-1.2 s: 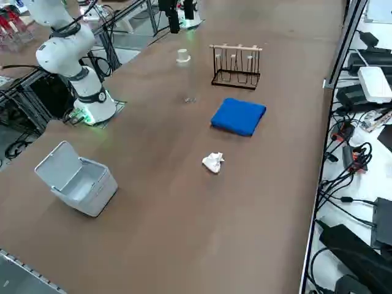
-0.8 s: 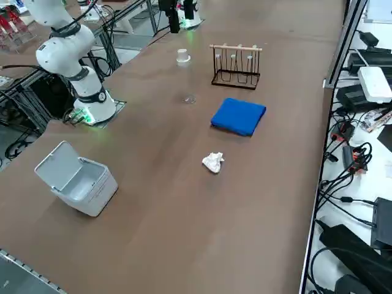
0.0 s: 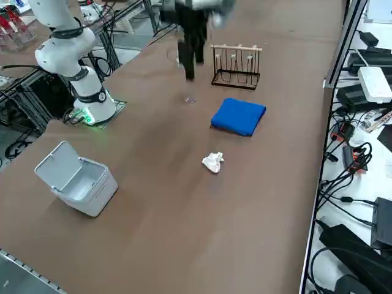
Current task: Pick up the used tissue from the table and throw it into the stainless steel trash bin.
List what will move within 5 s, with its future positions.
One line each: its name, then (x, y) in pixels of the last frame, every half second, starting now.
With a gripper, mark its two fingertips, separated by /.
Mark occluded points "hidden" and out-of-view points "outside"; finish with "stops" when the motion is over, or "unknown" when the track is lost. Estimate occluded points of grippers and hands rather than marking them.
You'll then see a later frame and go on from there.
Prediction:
crumpled white tissue: (213, 162) (213, 162) (213, 162) (214, 162) (214, 161) (215, 160) (195, 156) (176, 151) (126, 153) hidden hidden
gripper: (190, 80)/(200, 65) (203, 140)/(211, 122) (205, 164)/(213, 146) (210, 172)/(216, 154) (215, 169)/(220, 152) (217, 167)/(219, 158) (210, 160)/(211, 156) (177, 157)/(178, 153) (128, 157)/(129, 154) (94, 162)/(95, 159) (87, 174)/(91, 162)

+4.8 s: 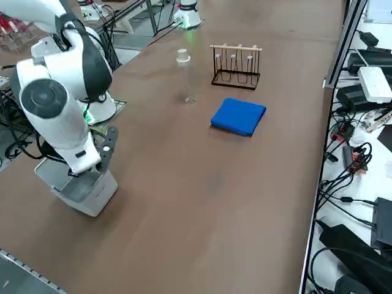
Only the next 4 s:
gripper: (88, 167)/(89, 163) (83, 180)/(91, 160) (81, 180)/(90, 153) (121, 144)/(125, 116) (173, 96)/(177, 70) (191, 49)/(198, 27) (187, 26)/(198, 11) (179, 27)/(192, 15) (170, 26)/(185, 14)

